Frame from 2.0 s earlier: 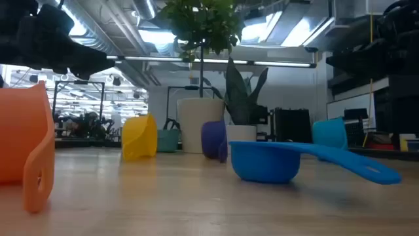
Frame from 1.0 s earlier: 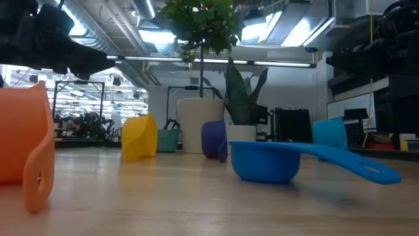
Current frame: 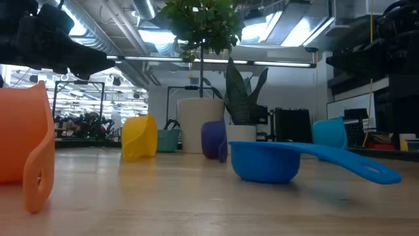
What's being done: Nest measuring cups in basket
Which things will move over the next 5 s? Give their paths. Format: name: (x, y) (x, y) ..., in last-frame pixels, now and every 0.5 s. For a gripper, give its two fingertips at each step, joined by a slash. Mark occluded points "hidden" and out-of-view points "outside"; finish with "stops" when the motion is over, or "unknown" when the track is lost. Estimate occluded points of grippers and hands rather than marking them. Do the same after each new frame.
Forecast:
teal measuring cup: (330, 138) (330, 138) (330, 138) (330, 138) (330, 138) (330, 138) (330, 138) (330, 139) (329, 138) (327, 134) (316, 105)
robot's right gripper: (329, 69)/(326, 69) (332, 60)/(328, 63) (335, 43)/(327, 53) (330, 52)/(324, 67) (338, 88)/(338, 102) (344, 116)/(349, 127) (340, 124)/(345, 134) (331, 132)/(338, 140) (323, 132)/(327, 136) (321, 131)/(321, 131) (313, 102)/(313, 102)

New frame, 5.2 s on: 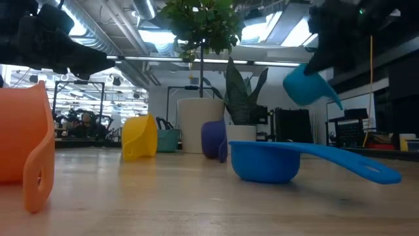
teal measuring cup: (309, 86) (308, 106) (309, 119) (311, 132) (313, 145) stops
robot's left gripper: (115, 64)/(107, 58) (115, 64)/(107, 57) (115, 64)/(107, 57) (115, 64)/(107, 57) (115, 64)/(107, 57) (115, 64)/(107, 57) (115, 59)/(108, 52) (116, 39)/(108, 28) (118, 48)/(111, 31) (126, 70)/(123, 53) (145, 65)/(147, 45)
robot's right gripper: (305, 81)/(305, 81) (302, 105)/(302, 106) (305, 133)/(305, 133) (304, 139)/(306, 140) (303, 139)/(306, 140) (301, 117)/(304, 120) (316, 80)/(317, 84) (321, 72)/(321, 77) (326, 83)/(327, 87) stops

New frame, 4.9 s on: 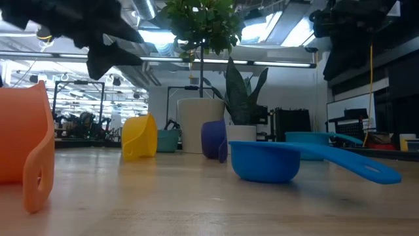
yellow measuring cup: (139, 138) (139, 138) (139, 138) (139, 138) (139, 138) (139, 137) (144, 132) (167, 106) (186, 80) stops
robot's left gripper: (144, 61)/(145, 42) (131, 104)/(141, 88) (120, 143)/(133, 133) (124, 158)/(138, 151) (126, 157)/(136, 152) (128, 156)/(133, 154) (130, 153)/(131, 153) (171, 112)/(172, 111) (188, 93)/(188, 93) stops
robot's right gripper: (326, 83)/(327, 87) (326, 83)/(327, 87) (326, 83)/(327, 87) (326, 83)/(327, 87) (326, 83)/(327, 87) (326, 83)/(327, 87) (326, 83)/(327, 87) (293, 63)/(294, 68) (251, 57)/(252, 62) (218, 52)/(219, 56) (203, 65)/(205, 68)

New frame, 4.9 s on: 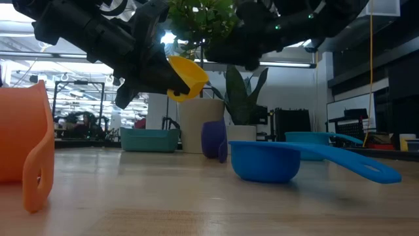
yellow measuring cup: (186, 78) (186, 78) (185, 78) (191, 75) (220, 71) (250, 67) (282, 81) (309, 105) (311, 120) (312, 121) (312, 131)
robot's right gripper: (205, 61)/(207, 65) (198, 75)/(200, 78) (195, 82)/(197, 83) (196, 79)/(196, 79) (197, 74)/(197, 74) (237, 59)/(237, 59) (283, 83)/(283, 83) (298, 106)/(298, 106) (299, 120)/(298, 120) stops

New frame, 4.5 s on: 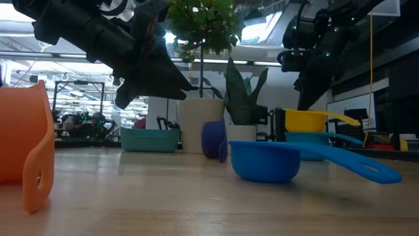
yellow measuring cup: (312, 121) (312, 131) (312, 142) stops
purple measuring cup: (215, 140) (215, 140) (215, 140) (215, 140) (215, 140) (215, 140) (215, 140) (215, 140) (215, 140) (222, 134) (228, 128)
robot's left gripper: (186, 96)/(190, 89) (186, 96)/(190, 89) (186, 96)/(190, 89) (205, 63)/(208, 55) (219, 44)/(223, 39) (211, 106)/(217, 103) (214, 126)/(221, 123) (220, 143)/(228, 140) (219, 154)/(226, 152) (220, 159)/(225, 158) (227, 150)/(227, 150)

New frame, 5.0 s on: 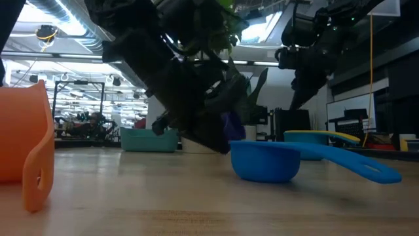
purple measuring cup: (228, 128) (237, 107) (245, 85) (245, 85) (246, 84) (246, 83) (250, 80) (255, 77) (301, 60) (308, 92) (309, 108)
robot's left gripper: (227, 150)/(227, 150) (252, 107)/(252, 106) (252, 103)/(252, 103) (252, 102)/(252, 102) (253, 102)/(253, 102) (254, 100)/(254, 100) (255, 97)/(256, 96) (254, 106)/(260, 104) (258, 108)/(265, 105) stops
robot's right gripper: (292, 115)/(291, 117) (275, 91)/(273, 95) (269, 75)/(265, 80) (261, 86)/(260, 89) (251, 75)/(250, 79) (245, 80)/(244, 84) (243, 85)/(243, 85) (249, 86)/(249, 86) (291, 73)/(291, 73) (300, 97)/(299, 97) (297, 111)/(297, 111)

